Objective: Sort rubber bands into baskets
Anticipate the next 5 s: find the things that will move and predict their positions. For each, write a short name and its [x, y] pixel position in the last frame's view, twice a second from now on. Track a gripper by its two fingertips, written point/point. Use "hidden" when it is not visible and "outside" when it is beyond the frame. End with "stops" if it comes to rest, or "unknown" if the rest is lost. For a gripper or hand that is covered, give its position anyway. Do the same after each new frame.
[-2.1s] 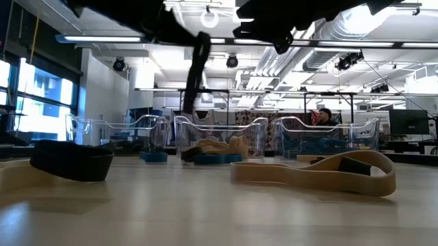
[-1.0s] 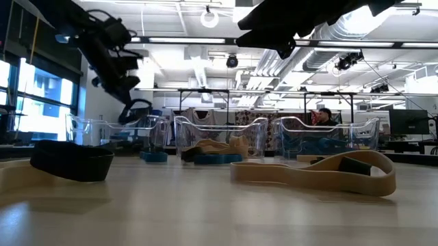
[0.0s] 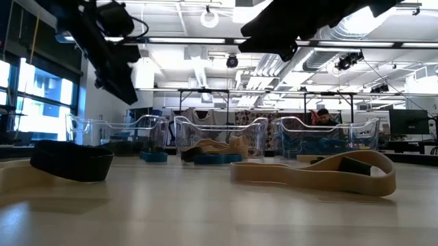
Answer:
blue rubber band: hidden hidden hidden hidden hidden hidden hidden [151, 83] [178, 55] [194, 57] [209, 60]
robot's left gripper: [132, 104]/[136, 102] [85, 93]/[80, 83] outside outside outside outside [72, 82]/[72, 82] [183, 48]/[183, 48] [206, 22]/[206, 22] [221, 9]/[221, 9] [219, 20]/[219, 12]
robot's right gripper: [243, 35]/[241, 49] [245, 40]/[243, 54] [246, 43]/[244, 56] [247, 43]/[245, 56] [250, 45]/[247, 58] [250, 45]/[247, 58] [249, 42]/[246, 55] [222, 53]/[222, 66] [201, 31]/[205, 45] [199, 28]/[201, 38] [204, 42]/[204, 42]

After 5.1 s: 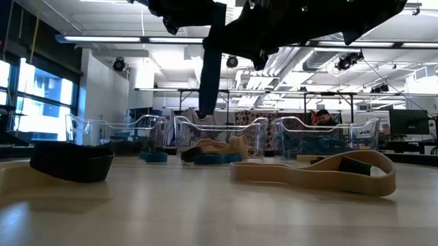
blue rubber band: [212, 60] [237, 59] [284, 85] [314, 119] [328, 138] [324, 142] stops
robot's left gripper: [219, 20]/[219, 11] [217, 31]/[219, 23] [199, 42]/[199, 34] [196, 45]/[195, 36] [194, 49]/[192, 39] [173, 70]/[169, 60] [150, 92]/[147, 87] [116, 111]/[114, 109] [103, 144]/[100, 145] [94, 161]/[91, 164] [115, 118]/[115, 118]
robot's right gripper: [205, 46]/[205, 46] [229, 49]/[229, 49] [276, 73]/[276, 73] [306, 101]/[306, 101] [322, 131]/[322, 131] [317, 119]/[322, 114] [291, 82]/[291, 82] [259, 61]/[259, 61] [245, 49]/[245, 49] stops

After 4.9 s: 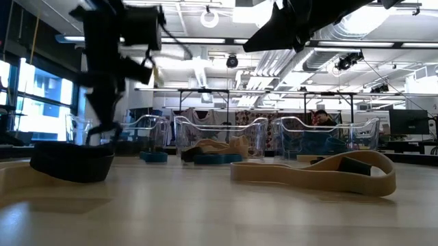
black rubber band: [103, 140] [114, 120] [121, 109] [127, 130] [129, 143] stops
tan rubber band: [33, 174] [33, 174] [33, 174] [33, 174] [33, 174] [33, 174] [33, 174] [35, 172] [47, 163] [91, 134] [169, 88]
wide black rubber band: [72, 163] [72, 163] [72, 163] [72, 163] [72, 163] [72, 163] [72, 163] [74, 163] [84, 163] [101, 164] [124, 165]
robot's left gripper: [108, 131]/[108, 131] [133, 83]/[133, 83] [134, 93]/[134, 93] [141, 120]/[141, 121] [154, 102]/[156, 103] [141, 83]/[134, 76] [112, 96]/[99, 84] [98, 157]/[82, 157] [92, 165]/[87, 166] [134, 99]/[134, 99] [183, 57]/[183, 57]
robot's right gripper: [245, 49]/[245, 49] [245, 49]/[245, 49] [246, 52]/[246, 52] [248, 55]/[248, 55] [248, 56]/[248, 56] [250, 58]/[250, 58] [250, 59]/[250, 59] [250, 59]/[250, 59] [251, 60]/[251, 60] [254, 65]/[254, 65] [257, 69]/[257, 69]

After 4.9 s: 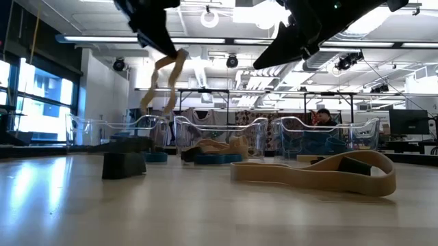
tan rubber band: [164, 85] [191, 99] [213, 113] [216, 132] [217, 143] stops
blue rubber band: [218, 159] [218, 159] [218, 159] [218, 159] [218, 159] [218, 159] [218, 159] [219, 155] [226, 133] [233, 112] [247, 93]
robot's left gripper: [176, 59]/[176, 59] [201, 66]/[201, 66] [215, 97]/[215, 97] [217, 112]/[218, 112] [233, 105]/[236, 103] [228, 81]/[229, 80] [193, 50]/[192, 46] [170, 47]/[165, 41] [157, 50]/[150, 44] [154, 55]/[147, 48] [148, 67]/[141, 61]
robot's right gripper: [255, 67]/[255, 67] [262, 67]/[262, 67] [262, 67]/[262, 67] [264, 74]/[264, 74] [261, 78]/[261, 79] [242, 107]/[247, 107] [225, 128]/[230, 127] [209, 147]/[213, 143] [215, 163]/[216, 161] [227, 109]/[227, 109] [239, 69]/[239, 69]

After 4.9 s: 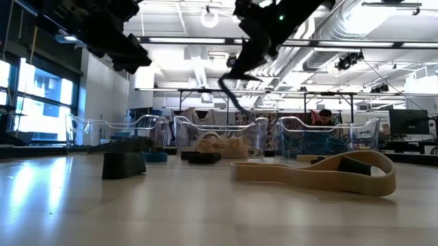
blue rubber band: [239, 94] [279, 87] [313, 87] [323, 115] [326, 133] [322, 138] [331, 142] [329, 141] stops
robot's left gripper: [150, 62]/[142, 56] [147, 69]/[139, 63] [147, 69]/[139, 63] [147, 69]/[139, 63] [147, 69]/[140, 63] [147, 69]/[140, 63] [147, 69]/[140, 64] [146, 70]/[139, 64] [120, 69]/[119, 68] [30, 79]/[28, 78] outside
robot's right gripper: [232, 76]/[232, 76] [277, 51]/[277, 51] [313, 72]/[313, 72] [312, 117]/[312, 117] [310, 136]/[310, 136] [307, 136]/[307, 136] [313, 146]/[314, 146] [299, 126]/[305, 126] [266, 91]/[267, 91] [254, 77]/[254, 77] [261, 63]/[261, 63]

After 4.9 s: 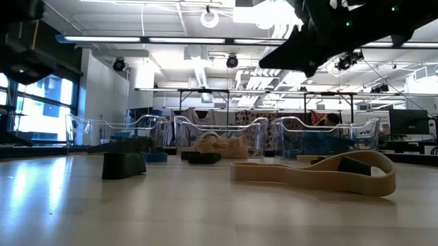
black rubber band: hidden hidden hidden [71, 104] [89, 115] [106, 126] [124, 137] stops
robot's left gripper: outside outside outside [61, 104]/[61, 104] [133, 85]/[133, 85] [126, 104]/[126, 104] [125, 134]/[125, 134] [128, 126]/[130, 127] [153, 94]/[152, 92] [189, 84]/[183, 81] [197, 128]/[193, 128]
robot's right gripper: [260, 65]/[260, 65] [262, 62]/[262, 62] [262, 62]/[262, 62] [262, 63]/[262, 63] [263, 65]/[263, 65] [263, 65]/[263, 65] [263, 68]/[263, 68] [263, 68]/[263, 68] [264, 68]/[264, 68] [265, 72]/[265, 72] [266, 74]/[266, 74]

